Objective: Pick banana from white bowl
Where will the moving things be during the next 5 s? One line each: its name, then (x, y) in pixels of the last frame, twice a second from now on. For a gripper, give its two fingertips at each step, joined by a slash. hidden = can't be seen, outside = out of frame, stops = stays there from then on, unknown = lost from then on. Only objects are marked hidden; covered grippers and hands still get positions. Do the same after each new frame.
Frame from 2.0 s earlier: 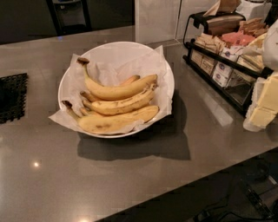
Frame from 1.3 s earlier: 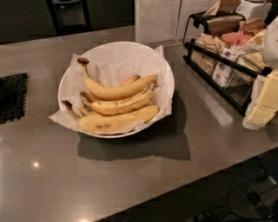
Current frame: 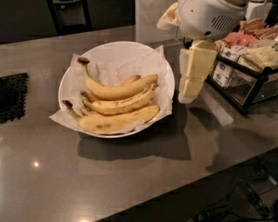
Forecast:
robot gripper: (184, 101)/(159, 27) (165, 110)/(134, 38) (151, 122)/(116, 54) (146, 117)/(118, 62) (141, 112)/(121, 70) (142, 115)/(124, 75) (144, 118)/(128, 79) (144, 118)/(130, 83) (146, 120)/(135, 89) (149, 119)/(137, 92) (152, 116)/(139, 91)

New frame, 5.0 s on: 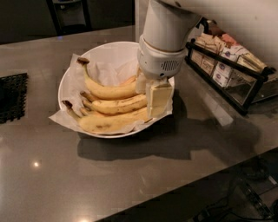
brown-spotted banana: (124, 103) (124, 103) (124, 103) (124, 103) (124, 103) (124, 103) (124, 103) (122, 102) (119, 100) stops
robot gripper: (152, 116)/(139, 91) (147, 106)/(136, 84) (146, 101)/(133, 80) (143, 105)/(131, 84) (140, 109)/(129, 88) (145, 110)/(134, 90) (150, 111)/(139, 92) (146, 108)/(136, 91) (139, 104)/(130, 91) (138, 105)/(130, 93) (138, 107)/(130, 95)

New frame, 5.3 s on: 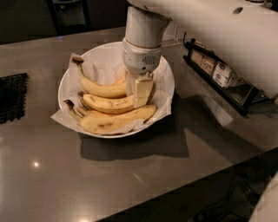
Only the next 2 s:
brown-spotted banana: (118, 101) (118, 101) (121, 103) (127, 95) (131, 84)
robot gripper: (138, 108)/(130, 96) (138, 108)/(130, 96) (139, 109)/(132, 96) (144, 103)/(137, 84) (149, 96)/(142, 72)

